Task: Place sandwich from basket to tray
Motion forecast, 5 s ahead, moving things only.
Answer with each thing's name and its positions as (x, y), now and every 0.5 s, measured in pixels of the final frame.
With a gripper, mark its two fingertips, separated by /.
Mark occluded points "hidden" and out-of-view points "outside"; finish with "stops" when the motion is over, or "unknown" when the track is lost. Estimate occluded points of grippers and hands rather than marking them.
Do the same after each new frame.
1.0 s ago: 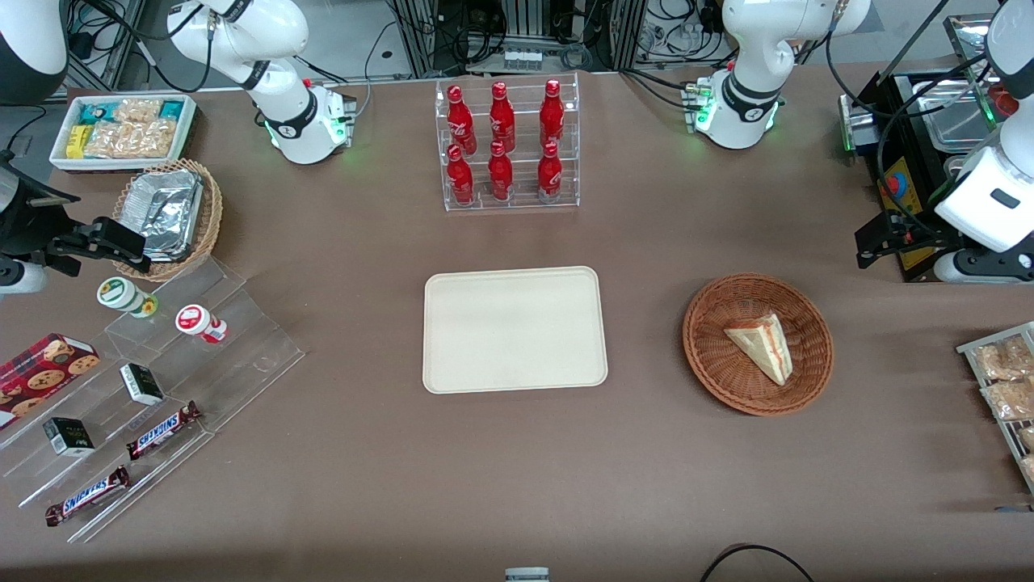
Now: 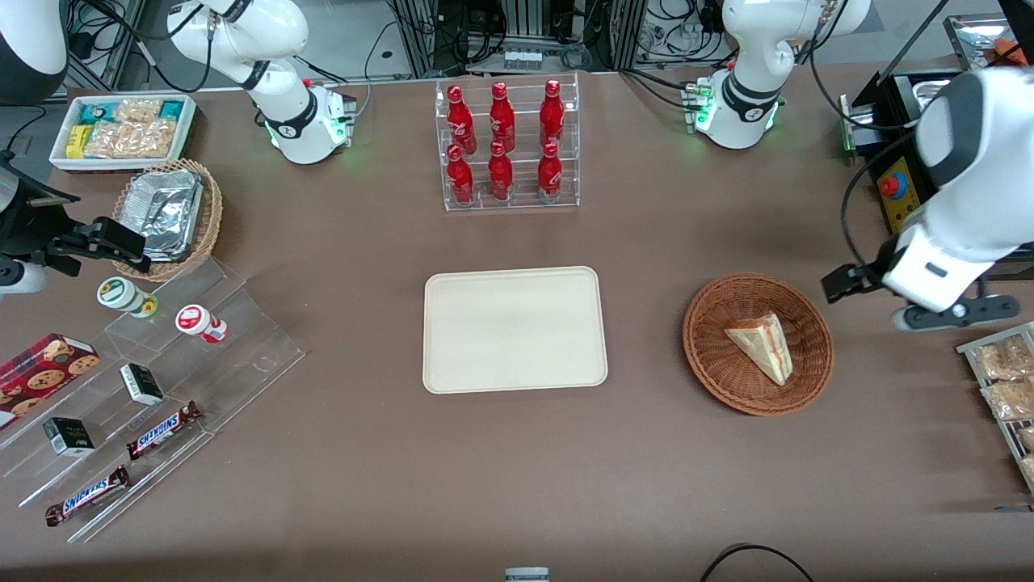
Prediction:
triangular sandwich: (763, 346) (763, 346) (763, 346) (763, 346) (763, 346) (763, 346) (764, 347) (695, 346) (630, 340) (565, 334) (518, 329)
gripper: (829, 300)/(887, 291) (795, 332)/(834, 306) (770, 337)/(803, 311) (756, 341)/(789, 316) (749, 343)/(781, 318) (751, 340)/(768, 329) (755, 339)/(771, 329) (687, 330)/(708, 322) (573, 321)/(593, 319) (526, 320)/(544, 319) (511, 312)/(527, 312)

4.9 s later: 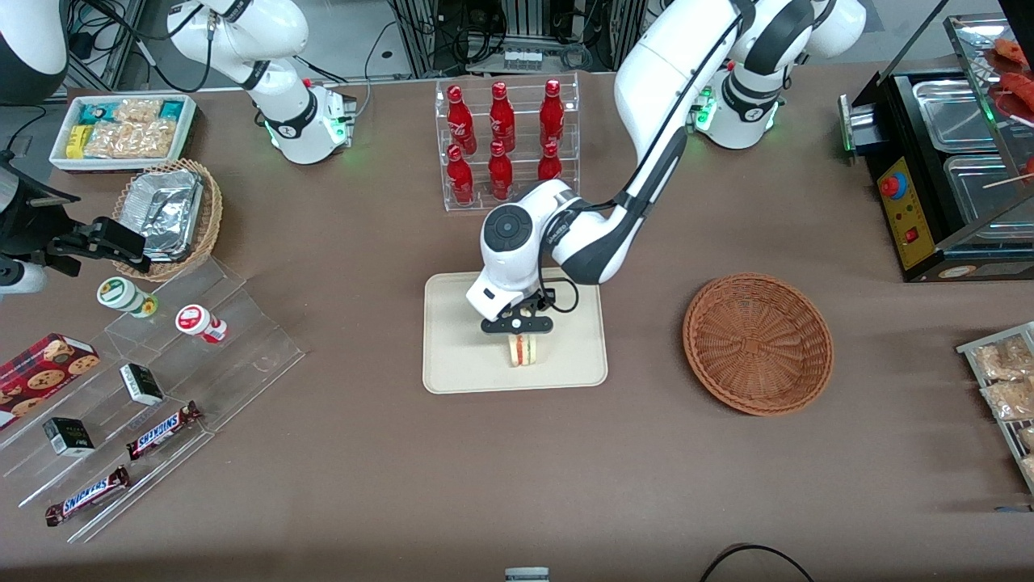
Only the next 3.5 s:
gripper: (512, 314)/(529, 314) (504, 309)/(528, 308) (488, 313)/(531, 311) (518, 315)/(569, 307) (621, 313)/(679, 303) (720, 303)/(783, 299) (805, 283)/(868, 283) (844, 254)/(907, 253)

